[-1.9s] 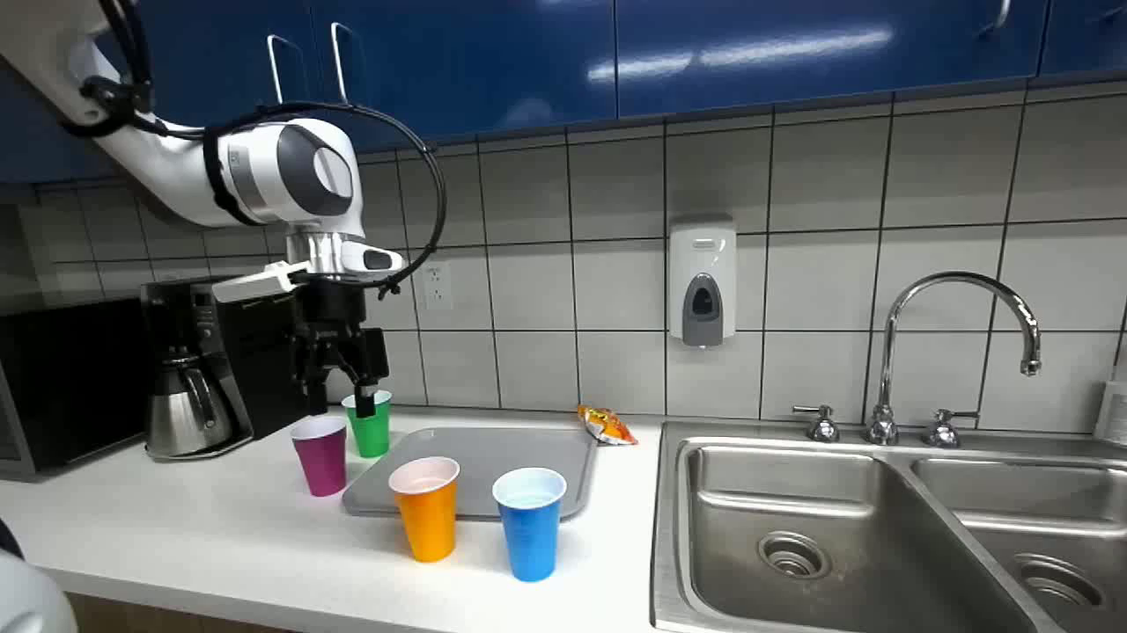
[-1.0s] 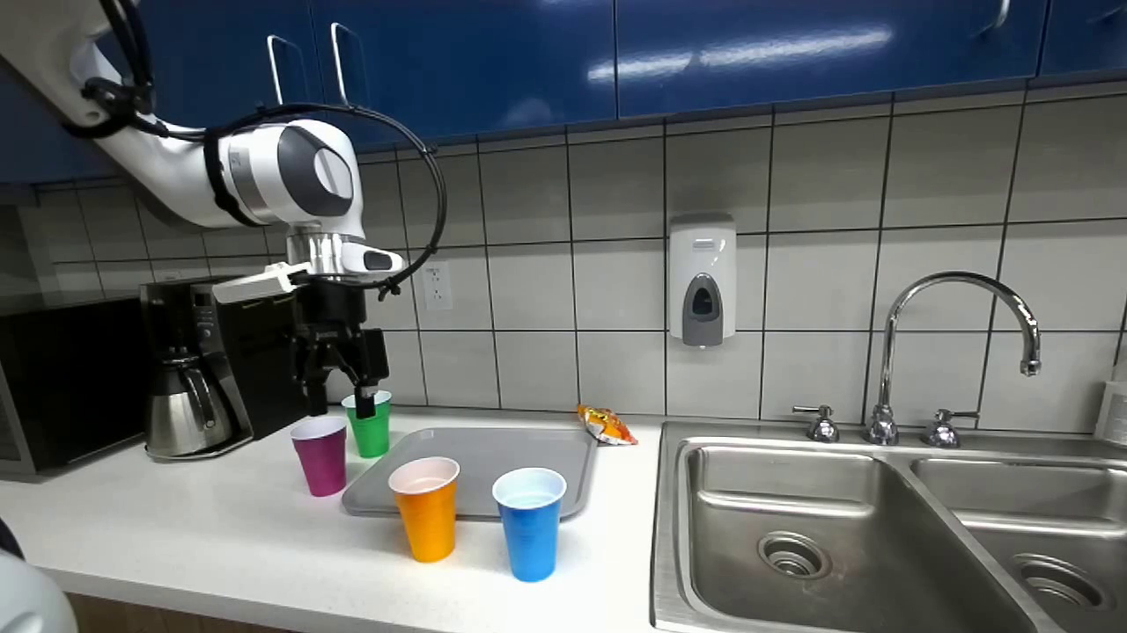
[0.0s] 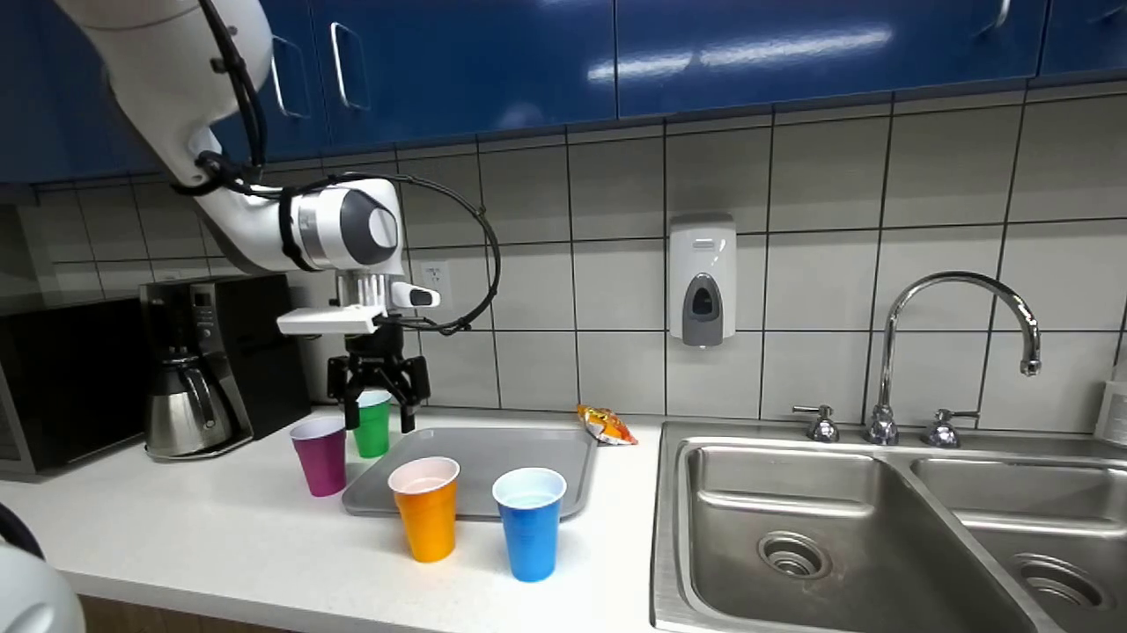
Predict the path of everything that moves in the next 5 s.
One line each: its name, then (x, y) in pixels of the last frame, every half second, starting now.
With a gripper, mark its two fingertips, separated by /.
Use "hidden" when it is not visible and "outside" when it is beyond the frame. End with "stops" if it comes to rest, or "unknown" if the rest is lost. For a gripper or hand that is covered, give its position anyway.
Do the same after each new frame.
purple plastic cup: (321, 454) (321, 454) (321, 454) (321, 454) (321, 454) (321, 454) (321, 454) (318, 455) (318, 454) (322, 441) (345, 438)
gripper: (408, 431)/(356, 429) (402, 426)/(349, 425) (389, 416)/(337, 415) (378, 421)/(328, 420) (373, 430)/(324, 429) (367, 434)/(318, 433) (363, 443)/(317, 442) (350, 449)/(332, 448) (341, 449)/(340, 449) (346, 434)/(345, 434) (372, 426)/(371, 426)

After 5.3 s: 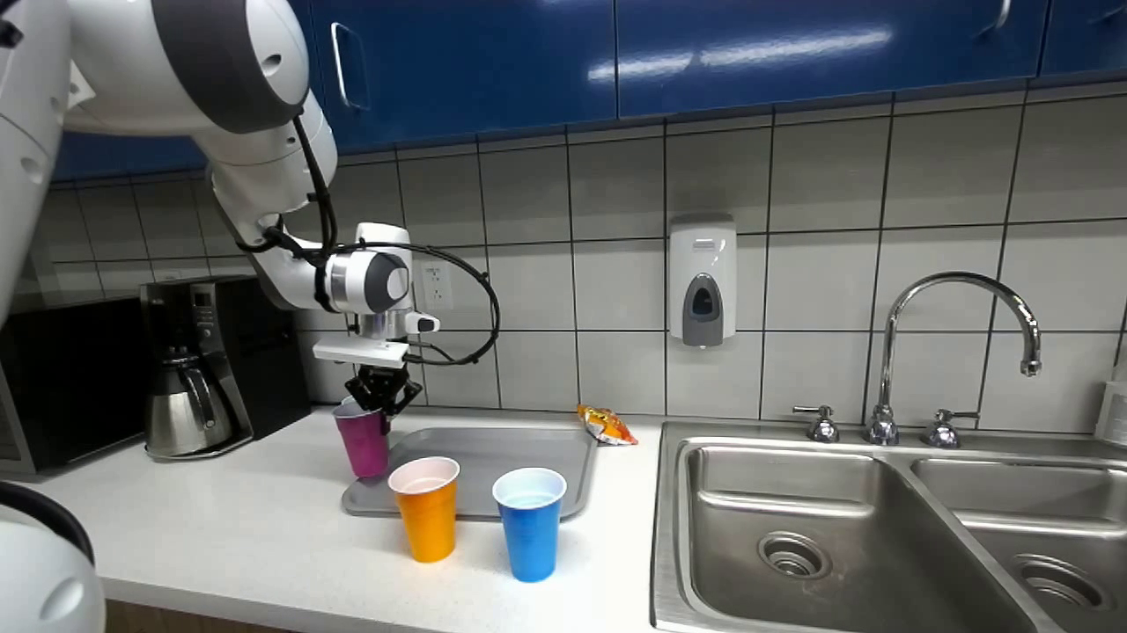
purple plastic cup: (363, 440) (372, 452) stops
gripper: (386, 432)/(385, 432) (396, 444)/(395, 444) (406, 452)/(398, 451) (425, 437)/(387, 436) (431, 408)/(381, 407) (420, 401)/(371, 400) (414, 406)/(368, 404) (411, 398)/(368, 395) (408, 399)/(367, 396) (408, 409)/(366, 406) (403, 414)/(373, 413)

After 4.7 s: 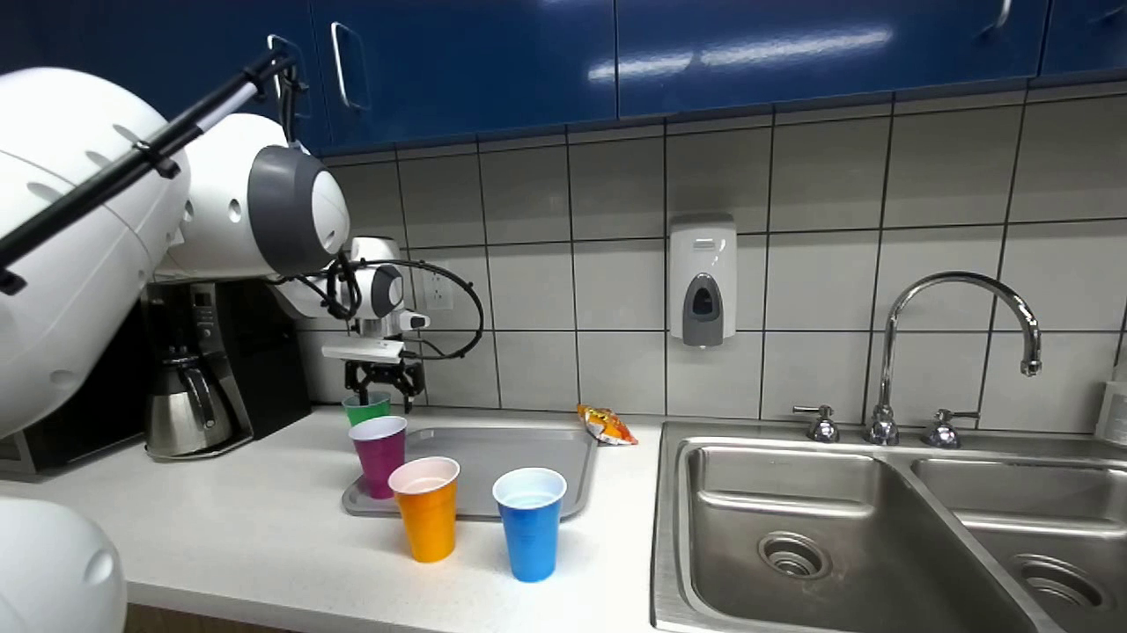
green plastic cup: (368, 424) (368, 425) (367, 424) (369, 411) (391, 401) (412, 407) (418, 421) stops
gripper: (409, 411)/(367, 408) (397, 416)/(378, 415) (386, 414)/(385, 414) (388, 400)/(386, 400) (408, 389)/(406, 389) (432, 396)/(431, 396) (436, 411)/(435, 410) (446, 419)/(427, 418) (463, 404)/(423, 402) (460, 390)/(419, 388) (462, 391)/(418, 390)

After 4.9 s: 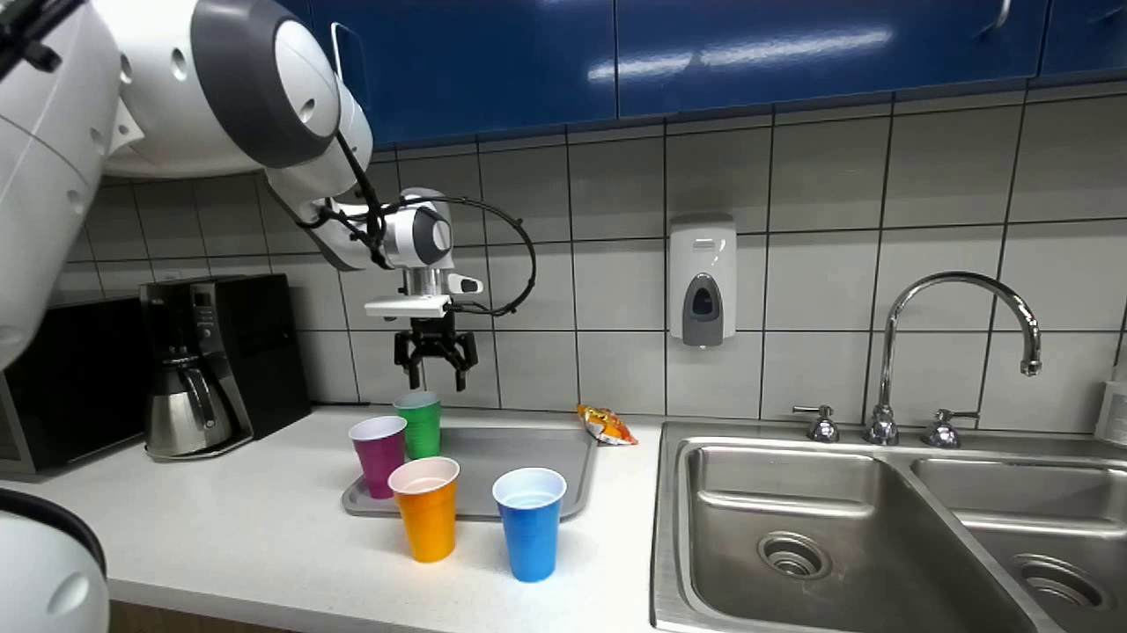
gripper: (461, 390)/(418, 389) (461, 393)/(413, 393) (448, 410)/(395, 412) (437, 415)/(380, 418) (433, 425)/(374, 431) (427, 437)/(366, 443) (423, 453)/(360, 459) (422, 455)/(360, 461) (420, 457)/(359, 463) (419, 464)/(357, 470) (419, 469)/(356, 475)

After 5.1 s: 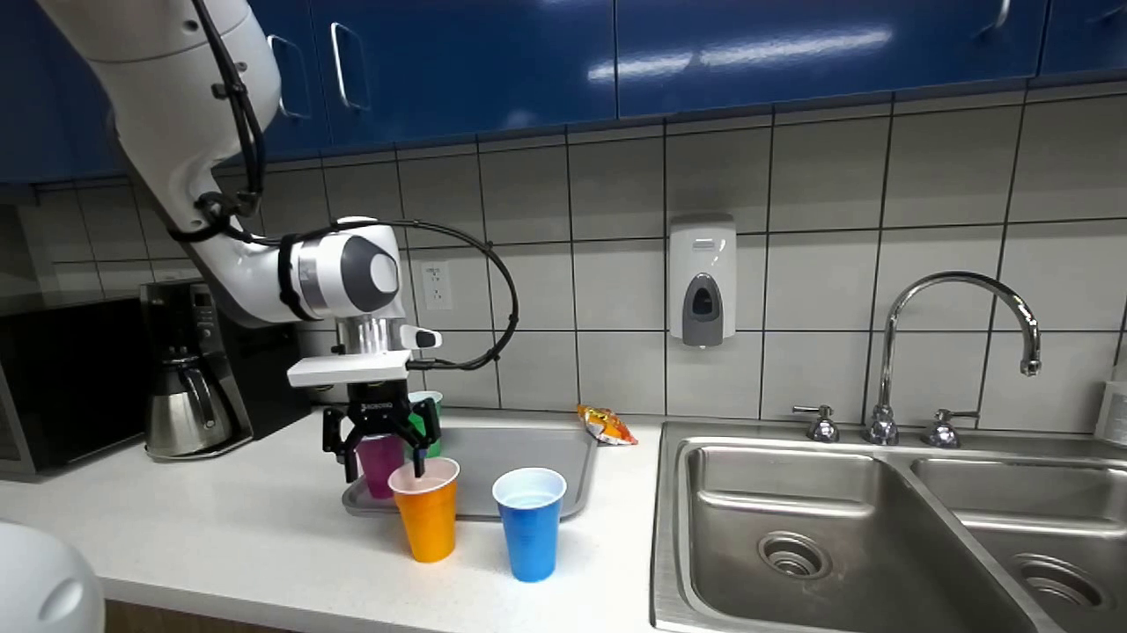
orange plastic cup: (426, 508) (426, 508) (422, 509) (418, 509) (421, 491) (430, 458) (444, 448) (462, 449) (473, 450) stops
gripper: (419, 474)/(356, 480) (419, 491)/(356, 497) (405, 503)/(373, 506) (393, 503)/(389, 503) (397, 484)/(393, 485) (406, 447)/(403, 448) (421, 440)/(418, 440) (441, 441)/(438, 442) (456, 445)/(453, 445) stops

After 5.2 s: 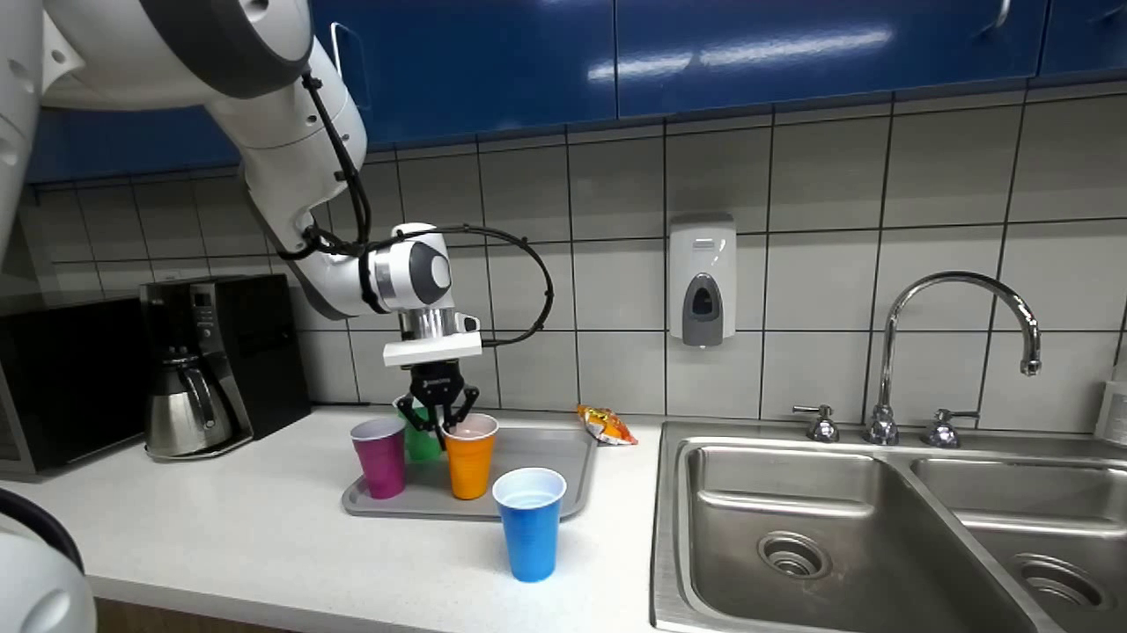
gripper: (449, 449)/(446, 450) (464, 446)/(439, 451) (477, 433)/(425, 445) (478, 407)/(424, 418) (487, 372)/(435, 382) (497, 378)/(449, 385) (504, 393)/(458, 398) (515, 408)/(467, 411) (517, 430)/(469, 431) (514, 450)/(461, 448) (513, 470)/(456, 469)

